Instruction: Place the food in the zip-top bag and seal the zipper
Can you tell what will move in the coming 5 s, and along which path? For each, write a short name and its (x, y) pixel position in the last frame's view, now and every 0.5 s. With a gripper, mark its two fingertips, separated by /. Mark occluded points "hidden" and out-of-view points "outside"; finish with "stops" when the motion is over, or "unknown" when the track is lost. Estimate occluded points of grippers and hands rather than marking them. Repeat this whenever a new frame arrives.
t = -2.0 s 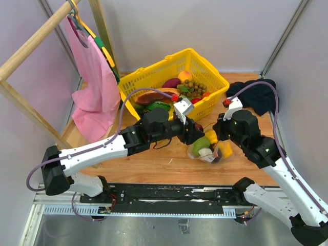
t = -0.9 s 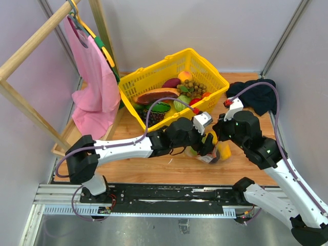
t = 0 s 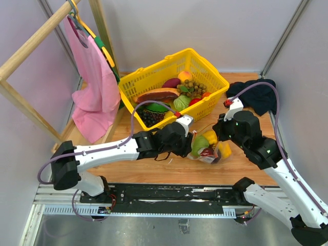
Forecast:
clear zip-top bag with orange zipper: (209, 145) (205, 145) (201, 146) (200, 145) (201, 144) (202, 143) (202, 142) (199, 140) (195, 143) (191, 144) (189, 146)
dark red round fruit: (207, 153) (205, 154) (204, 155) (207, 150) (209, 148) (208, 150) (205, 152) (202, 148) (200, 147) (197, 148) (195, 150)
robot's left gripper: (184, 146)/(191, 149) (190, 146)/(190, 147) (195, 142)/(195, 142) (192, 137)/(192, 137) (194, 140)/(194, 140) (191, 143)/(191, 143) (190, 140)/(190, 140) (188, 133)/(188, 133) (186, 138)/(186, 138) (179, 134)/(179, 134) (178, 134)/(178, 134)
robot's right gripper: (214, 126)/(214, 126) (214, 126)/(214, 126) (215, 125)/(215, 125) (215, 119)/(215, 119) (216, 120)/(216, 120) (217, 121)/(217, 121) (218, 126)/(219, 126) (216, 128)/(216, 128) (215, 127)/(215, 127) (213, 124)/(213, 124) (208, 114)/(215, 111)

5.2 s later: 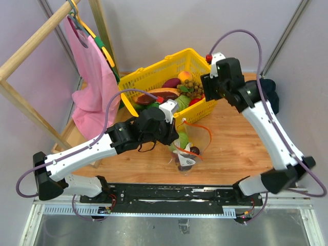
small orange pumpkin: (207, 97) (207, 97) (207, 97) hidden hidden (208, 89) (206, 95) (203, 117) (198, 129) (195, 145) (195, 148)
robot's right gripper: (205, 93)/(216, 89) (198, 89)/(211, 84) (200, 99)/(213, 92) (199, 109)/(210, 103) (200, 105)/(211, 99) (201, 93)/(213, 87) (198, 94)/(212, 87) (192, 118)/(204, 110) (185, 132)/(194, 125) (182, 136)/(193, 126) (192, 133)/(207, 124)

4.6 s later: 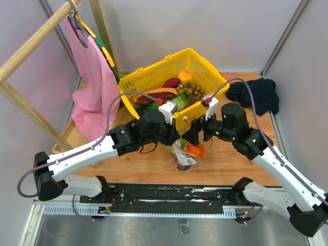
small orange pumpkin: (195, 149) (195, 148) (198, 147) (202, 143) (199, 141) (196, 140) (195, 142) (194, 143) stops
robot's left gripper: (180, 135)/(180, 135) (179, 136)/(179, 136) (180, 136)/(180, 136) (189, 147)/(189, 147) (186, 140)/(193, 147) (160, 127)/(172, 136) (161, 136)/(169, 144) (163, 131)/(169, 140) (167, 141)/(169, 145) (167, 144)/(167, 144) (167, 143)/(167, 143)
robot's right gripper: (182, 136)/(194, 126) (195, 135)/(210, 126) (205, 139)/(208, 137) (201, 124)/(201, 124) (193, 123)/(193, 123) (191, 123)/(191, 123) (190, 125)/(190, 124) (189, 126)/(189, 125) (189, 125)/(189, 125) (188, 127)/(191, 123) (181, 139)/(190, 121)

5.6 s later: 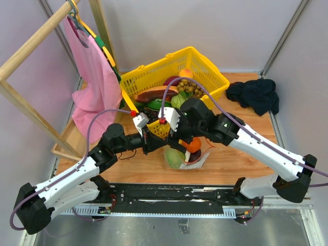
clear zip-top bag with orange zipper: (187, 150) (188, 150) (189, 151) (190, 151) (189, 152) (187, 153) (186, 153) (186, 153) (184, 154) (181, 154) (179, 153)
small orange pumpkin: (192, 144) (193, 144) (194, 144) (195, 145) (194, 145) (192, 145) (192, 144) (191, 144) (189, 144) (187, 144) (185, 143)
robot's left gripper: (166, 143)/(167, 143) (166, 142)/(166, 142) (166, 139)/(169, 144) (168, 140)/(171, 146) (170, 143)/(171, 147) (171, 147)/(171, 147) (171, 148)/(171, 148) (171, 147)/(171, 148) (169, 147)/(169, 147) (168, 146)/(168, 146) (165, 142)/(165, 142)
robot's right gripper: (171, 147)/(175, 128) (176, 142)/(176, 139) (175, 142)/(175, 142) (175, 143)/(175, 143) (175, 145)/(175, 145) (173, 146)/(173, 143) (166, 145)/(166, 137) (164, 143)/(164, 141) (165, 142)/(165, 141) (168, 141)/(169, 140) (174, 141)/(174, 140)

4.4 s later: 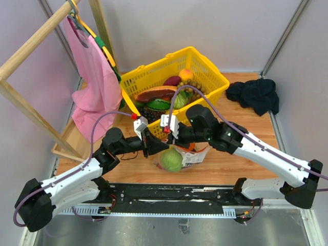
clear zip-top bag with orange zipper: (182, 154) (180, 153) (175, 151) (173, 149) (172, 147) (171, 145) (200, 133) (220, 133) (216, 143) (211, 152) (211, 152)
dark red round fruit: hidden hidden hidden hidden hidden (182, 150) (211, 140) (229, 141) (224, 145) (218, 149) (218, 149)
small orange pumpkin: (188, 144) (185, 144) (181, 143) (179, 141) (177, 139) (176, 136) (210, 126) (229, 127) (222, 145) (215, 160) (215, 160)
robot's left gripper: (169, 146)/(169, 146) (166, 144)/(166, 144) (159, 138)/(159, 138) (153, 135)/(153, 135) (147, 133)/(147, 133) (148, 134)/(148, 134) (143, 130)/(149, 132) (124, 119)/(138, 123) (112, 118)/(128, 123) (104, 118)/(121, 122) (103, 119)/(120, 121)
robot's right gripper: (167, 141)/(168, 140) (173, 141)/(173, 140) (177, 139)/(177, 139) (184, 138)/(184, 137) (194, 136)/(195, 135) (202, 129)/(203, 129) (231, 120)/(231, 120) (241, 127)/(242, 127) (225, 136)/(241, 134) (251, 132)/(275, 134) (256, 134)/(280, 139)

